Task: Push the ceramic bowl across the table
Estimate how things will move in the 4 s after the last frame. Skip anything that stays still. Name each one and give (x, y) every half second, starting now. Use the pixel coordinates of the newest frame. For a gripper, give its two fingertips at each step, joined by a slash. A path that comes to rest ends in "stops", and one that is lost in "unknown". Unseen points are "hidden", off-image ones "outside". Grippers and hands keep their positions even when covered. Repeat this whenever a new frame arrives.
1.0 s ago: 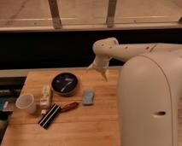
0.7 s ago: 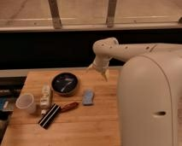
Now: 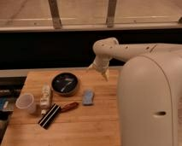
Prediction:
dark ceramic bowl: (65, 84) (65, 84) (65, 84) (65, 84) (65, 84) (63, 84) (61, 84) (53, 84) (44, 83)
small white bottle: (46, 99) (46, 99) (46, 99) (46, 99) (46, 99) (45, 99) (44, 99) (40, 100) (40, 100)
robot's right gripper: (89, 73)/(105, 80) (89, 73)/(105, 80) (93, 76)/(100, 79) (94, 78)/(95, 78) (83, 82)/(84, 83) (78, 85)/(79, 85) (76, 85)/(77, 85) (69, 86)/(70, 86) (59, 87)/(60, 87)

